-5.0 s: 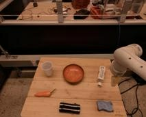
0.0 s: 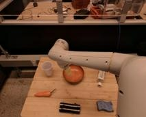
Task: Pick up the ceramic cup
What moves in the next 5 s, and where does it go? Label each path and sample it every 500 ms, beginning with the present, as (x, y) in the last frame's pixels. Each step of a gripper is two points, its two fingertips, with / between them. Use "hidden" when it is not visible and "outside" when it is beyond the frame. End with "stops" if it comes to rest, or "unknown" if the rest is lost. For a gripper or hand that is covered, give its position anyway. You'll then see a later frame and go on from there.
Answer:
robot's right gripper: (69, 74)/(60, 63) (66, 74)/(56, 63) (64, 75)/(54, 64) (62, 75)/(52, 66) (62, 76)/(52, 66) (64, 75)/(54, 64) (61, 74)/(50, 65) (59, 73)/(47, 65) (58, 71)/(45, 64) (57, 70)/(44, 63) (57, 69)/(43, 63)

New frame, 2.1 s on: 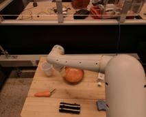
robot's right gripper: (63, 75)/(52, 65) (64, 75)/(53, 64) (61, 74)/(49, 65) (59, 73)/(47, 65) (58, 71)/(45, 63) (57, 69)/(43, 63) (57, 69)/(43, 63) (57, 69)/(44, 64) (57, 70)/(46, 66) (54, 69)/(50, 67) (52, 65)/(50, 65)

